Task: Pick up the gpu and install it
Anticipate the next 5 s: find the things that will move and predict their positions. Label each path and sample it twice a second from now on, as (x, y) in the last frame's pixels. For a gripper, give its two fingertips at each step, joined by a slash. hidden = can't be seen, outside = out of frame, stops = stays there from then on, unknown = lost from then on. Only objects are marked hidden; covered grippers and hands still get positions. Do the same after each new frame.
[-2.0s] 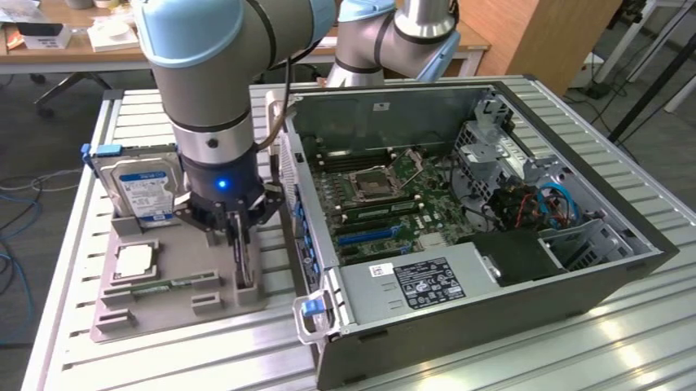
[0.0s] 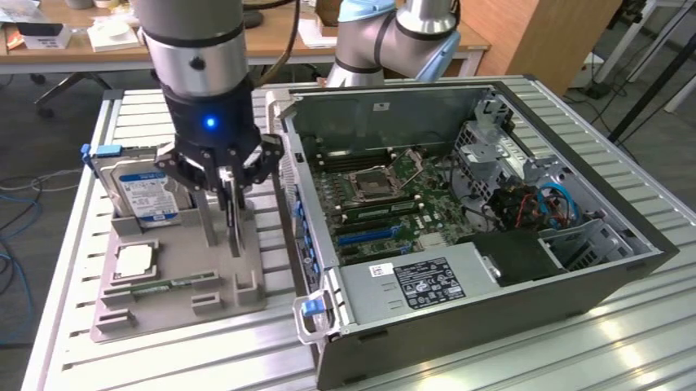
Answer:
graphics card: (232, 210) (230, 198) (229, 185) (227, 173) (225, 160) (222, 147) (220, 137) (219, 130) (225, 128) (234, 127) (255, 125)
gripper: (241, 205)/(227, 207) (239, 193)/(225, 195) (237, 180)/(222, 182) (234, 166)/(219, 168) (232, 153)/(217, 155) (230, 140)/(214, 141) (229, 130)/(212, 131) (228, 123)/(210, 124) (229, 122)/(211, 124) (241, 122)/(224, 123) (259, 120)/(243, 121)

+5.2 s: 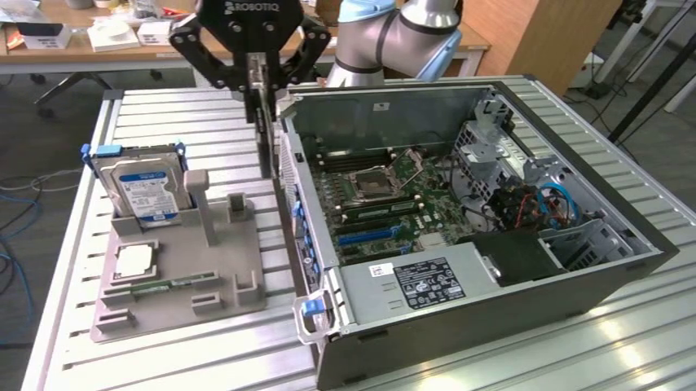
graphics card: (263, 124) (283, 122) (306, 120) (327, 119) (347, 118) (364, 117) (378, 115) (392, 114) (406, 113) (418, 112) (421, 111)
gripper: (268, 119)/(251, 121) (287, 118)/(271, 119) (308, 116)/(292, 117) (328, 115)/(313, 116) (348, 113)/(333, 114) (367, 111)/(353, 112) (385, 110)/(371, 111) (399, 109)/(386, 110) (412, 108)/(399, 109) (424, 107)/(411, 108) (434, 106)/(421, 107)

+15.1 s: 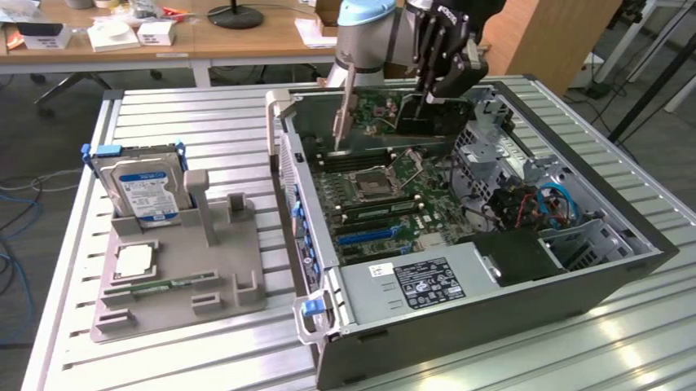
graphics card: (406, 113) (406, 114) (407, 116) (408, 117) (409, 118) (408, 120) (406, 122) (405, 128) (403, 134) (401, 140) (399, 146)
gripper: (418, 109)/(422, 118) (417, 110)/(423, 119) (416, 111)/(423, 119) (418, 111)/(425, 119) (420, 113)/(427, 121) (420, 115)/(426, 123) (419, 117)/(425, 125) (418, 122)/(423, 131) (416, 128)/(421, 137) (414, 134)/(419, 142) (411, 140)/(416, 148)

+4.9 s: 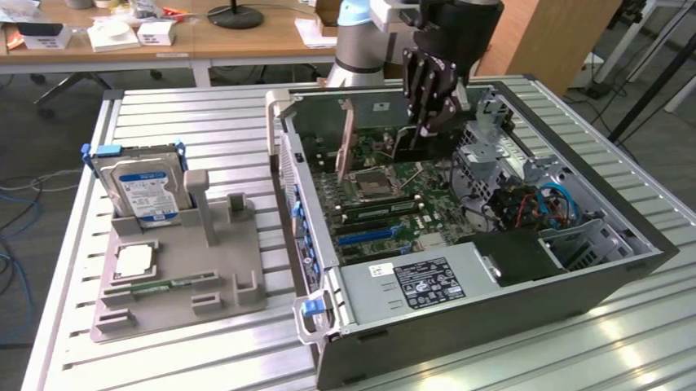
graphics card: (399, 144) (397, 150) (395, 156) (393, 161) (392, 166) (391, 170) (390, 175) (389, 179) (388, 183) (386, 187) (385, 190)
gripper: (412, 139)/(417, 147) (410, 144)/(415, 152) (408, 149)/(413, 158) (407, 154)/(411, 163) (405, 159)/(410, 168) (404, 164)/(408, 173) (402, 169)/(407, 177) (400, 174)/(405, 182) (399, 178)/(403, 186) (398, 182)/(402, 191) (397, 186)/(401, 194)

